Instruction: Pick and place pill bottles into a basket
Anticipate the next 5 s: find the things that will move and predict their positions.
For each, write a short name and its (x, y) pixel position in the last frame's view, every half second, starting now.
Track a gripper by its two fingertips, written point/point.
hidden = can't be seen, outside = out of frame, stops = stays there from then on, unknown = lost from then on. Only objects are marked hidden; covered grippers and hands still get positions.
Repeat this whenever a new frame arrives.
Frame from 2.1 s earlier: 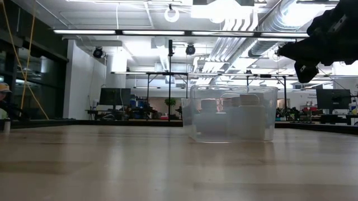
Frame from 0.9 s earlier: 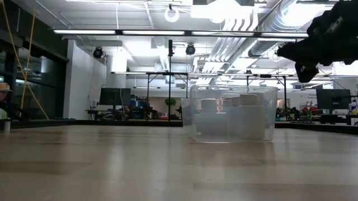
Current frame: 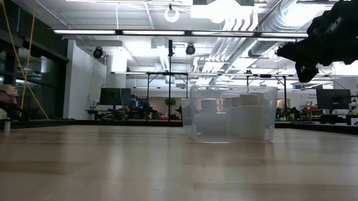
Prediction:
white pill bottle: hidden hidden hidden hidden (121, 39) (184, 41) (215, 62) (214, 88) (210, 110) (211, 115) (211, 115)
robot's left gripper: outside outside outside outside (91, 48)/(90, 28) (190, 38)/(198, 25) (213, 60)/(223, 50) (210, 87)/(221, 82) (206, 101)/(216, 99) (208, 105)/(222, 101) (216, 71)/(227, 63)
robot's right gripper: (278, 54)/(278, 54) (278, 54)/(278, 54) (278, 54)/(278, 54) (278, 54)/(278, 54) (277, 55)/(277, 55) (276, 56)/(276, 56) (275, 61)/(275, 61) (275, 64)/(275, 64) (274, 65)/(274, 65) (274, 68)/(274, 68) (274, 68)/(274, 68)

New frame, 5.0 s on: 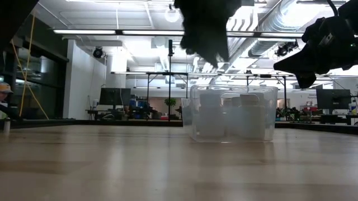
robot's left gripper: (216, 71)/(227, 63) (259, 19)/(260, 17) outside (121, 3)/(121, 1) (87, 21)/(86, 19) (89, 37)/(88, 36) (91, 45)/(90, 44) (92, 49)/(91, 47) (94, 52)/(88, 43) stops
robot's right gripper: (274, 68)/(274, 68) (276, 67)/(276, 67) (277, 61)/(277, 61) (275, 41)/(275, 41) (273, 40)/(273, 40) (277, 31)/(277, 31) (276, 44)/(276, 44) (275, 47)/(275, 47) stops

